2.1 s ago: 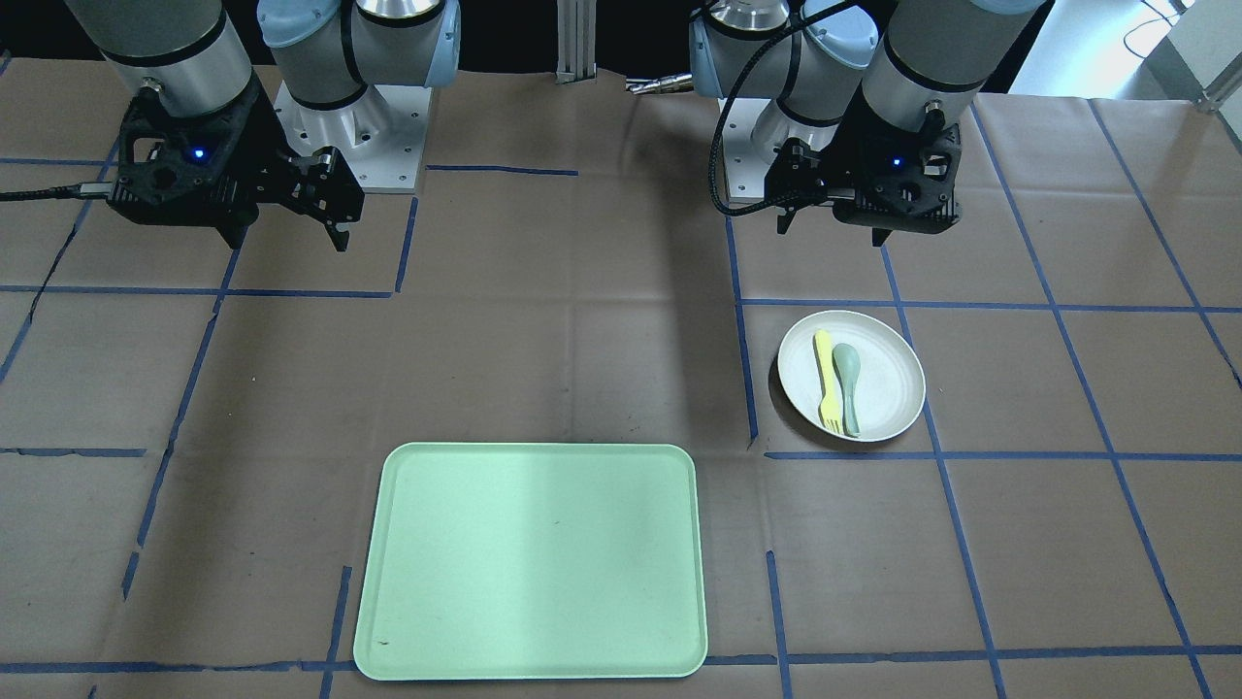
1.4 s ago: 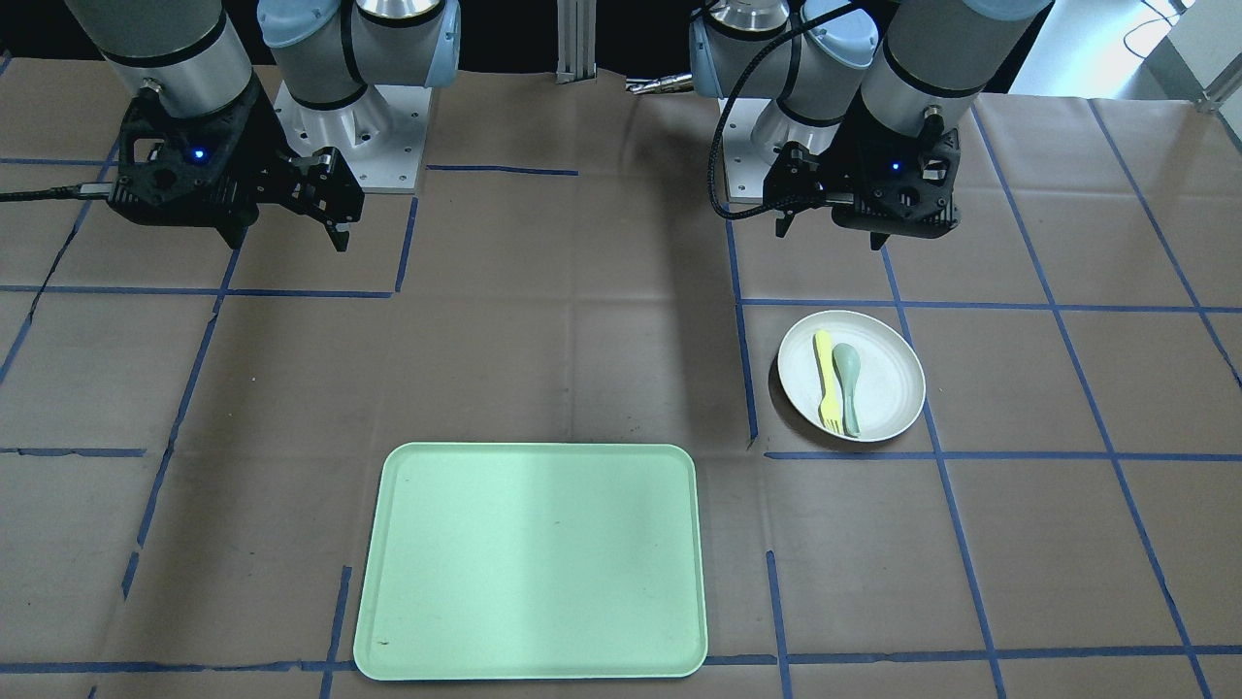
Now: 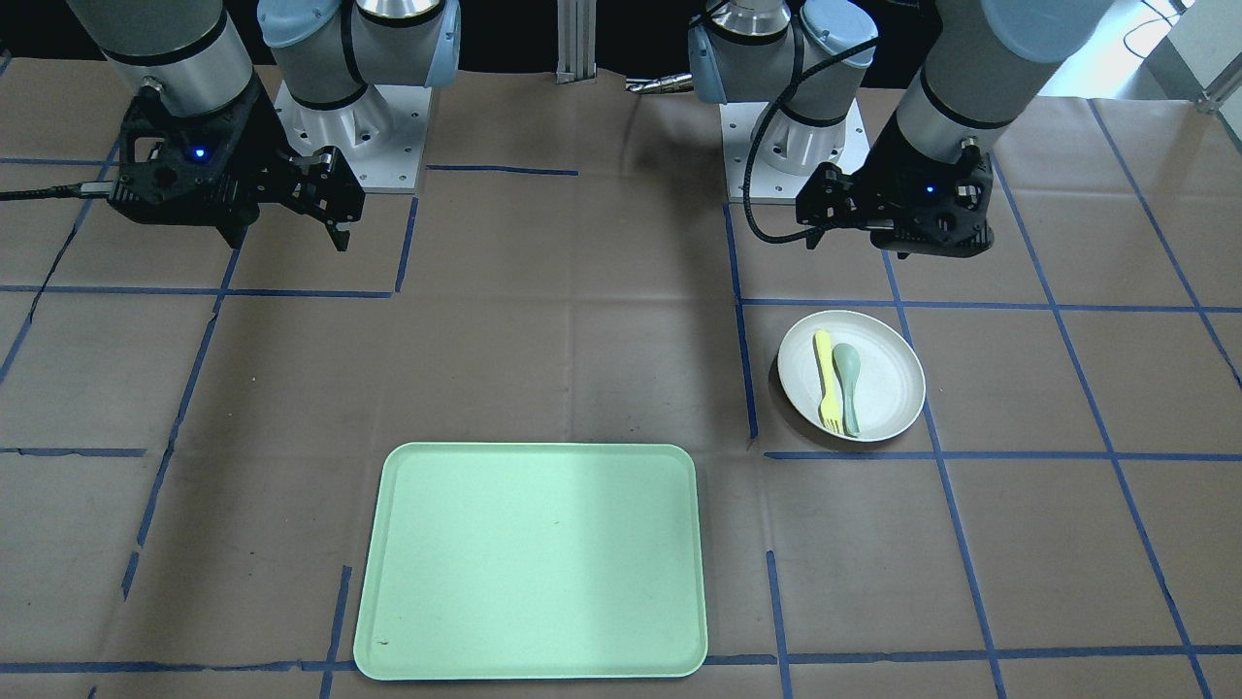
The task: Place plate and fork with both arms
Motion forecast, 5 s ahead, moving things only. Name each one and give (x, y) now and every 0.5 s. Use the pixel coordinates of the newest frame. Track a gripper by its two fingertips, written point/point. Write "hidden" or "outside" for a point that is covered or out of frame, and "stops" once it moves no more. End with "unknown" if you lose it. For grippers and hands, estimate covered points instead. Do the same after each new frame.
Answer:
white round plate: (850, 375) (850, 375) (850, 375) (850, 375) (850, 375) (850, 375) (852, 376) (853, 376) (836, 389) (807, 409) (764, 434)
yellow plastic fork: (827, 381) (827, 381) (827, 381) (827, 381) (827, 381) (827, 381) (828, 381) (828, 381) (812, 394) (783, 416) (741, 442)
grey-green plastic spoon: (848, 386) (848, 386) (848, 386) (848, 386) (848, 386) (848, 386) (849, 386) (850, 386) (833, 399) (805, 420) (763, 445)
robot's left gripper: (894, 252)/(812, 243) (943, 309)/(869, 299) (962, 357)/(897, 344) (958, 375)/(900, 365) (940, 374)/(895, 366) (926, 374)/(900, 370) (924, 379)/(901, 376) (916, 379)/(909, 378) (917, 382)/(915, 381) (895, 399)/(892, 399) (834, 429)/(831, 428)
robot's right gripper: (342, 245)/(246, 242) (344, 244)/(247, 242) (347, 241)/(250, 239) (346, 246)/(249, 244) (350, 246)/(254, 243) (347, 267)/(250, 261) (339, 276)/(242, 267) (339, 267)/(242, 259) stops

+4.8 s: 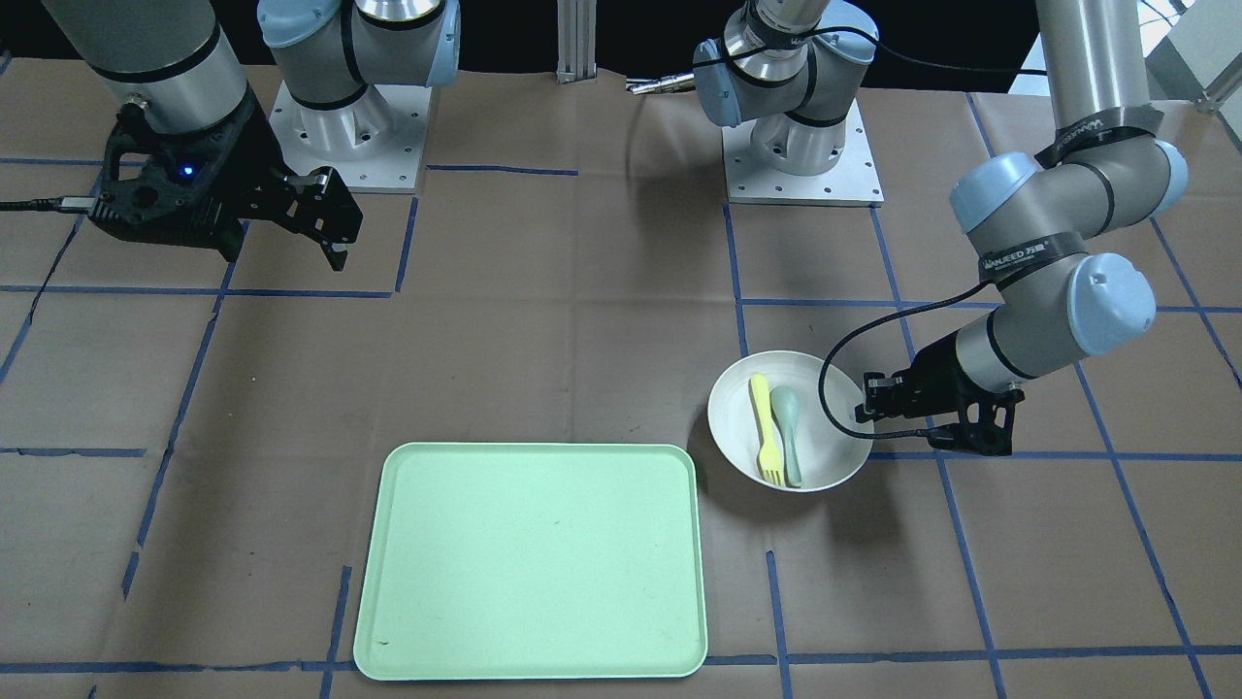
white round plate: (790, 421) (728, 451) (665, 490) (602, 529) (549, 561) stops
yellow plastic fork: (767, 429) (705, 459) (642, 498) (580, 538) (527, 570) (524, 567) stops
grey-green plastic spoon: (788, 433) (728, 463) (666, 502) (603, 542) (551, 574) stops
robot's left gripper: (861, 415)/(859, 415) (789, 455)/(787, 455) (693, 508)/(690, 508) (641, 545)/(637, 545) (632, 551)/(629, 551) (629, 549)/(624, 548) (654, 521)/(613, 517) (746, 397)/(668, 388) (845, 211)/(762, 208) (859, 217)/(775, 211) (880, 239)/(794, 237)
robot's right gripper: (339, 264)/(242, 256) (337, 266)/(239, 258) (336, 268)/(239, 260) (335, 269)/(238, 260) (336, 268)/(238, 259) (336, 269)/(238, 261) (336, 268)/(238, 259) (337, 270)/(239, 261) (340, 299)/(242, 290) (354, 363)/(254, 353) (447, 454)/(349, 442)

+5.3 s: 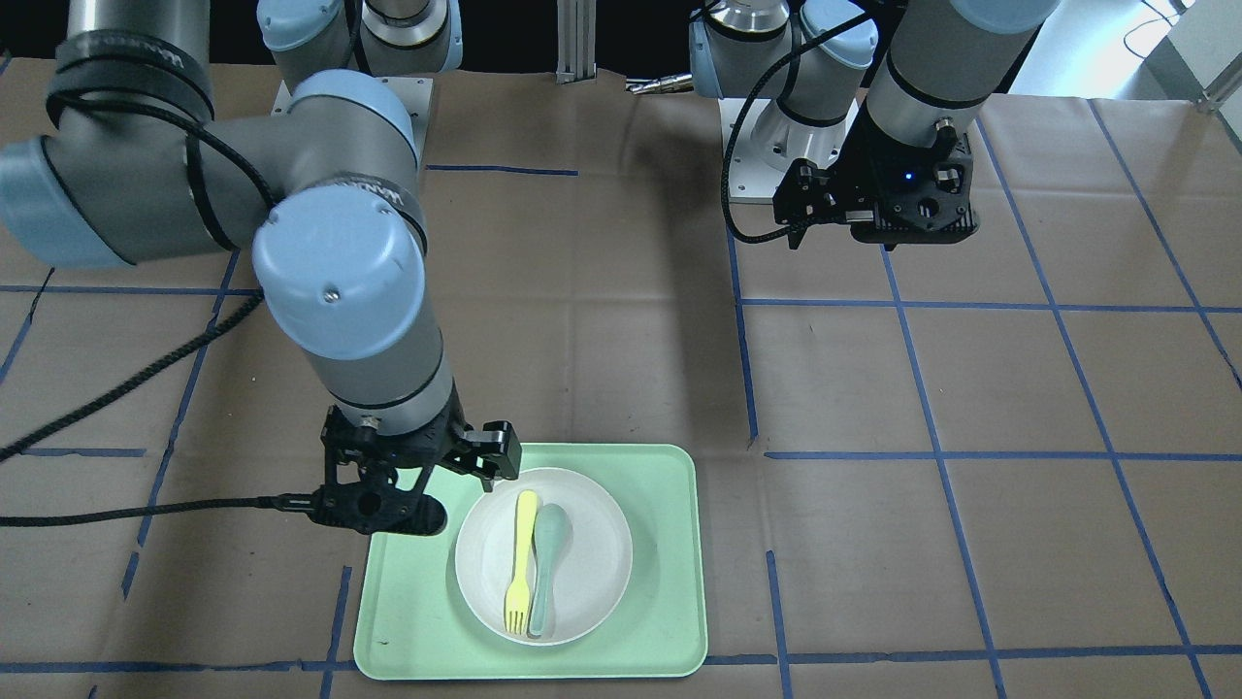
yellow plastic fork: (520, 563) (520, 563) (520, 563) (520, 563) (520, 563) (520, 563) (518, 561) (514, 556) (507, 551) (449, 548) (409, 571)
robot's right gripper: (507, 492)/(416, 484) (535, 534)/(455, 529) (526, 546)/(476, 543) (531, 547)/(491, 544) (535, 551)/(496, 547) (536, 552)/(498, 548) (528, 552)/(508, 551) (525, 552)/(512, 550) (522, 538)/(508, 537) (465, 531)/(450, 529) (421, 552)/(407, 551)

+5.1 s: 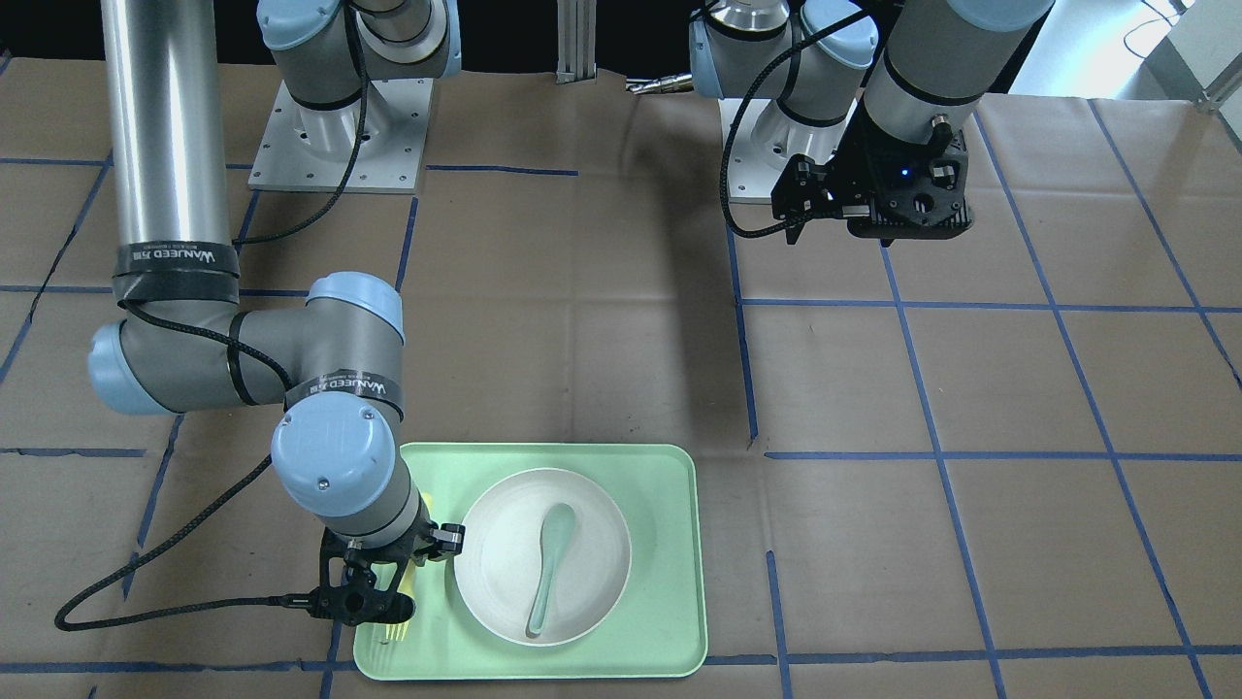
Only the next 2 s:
robot's right gripper: (420, 557)/(406, 556) (418, 575)/(404, 574) (432, 560)/(373, 555) (405, 474)/(314, 467) (349, 341)/(253, 332)

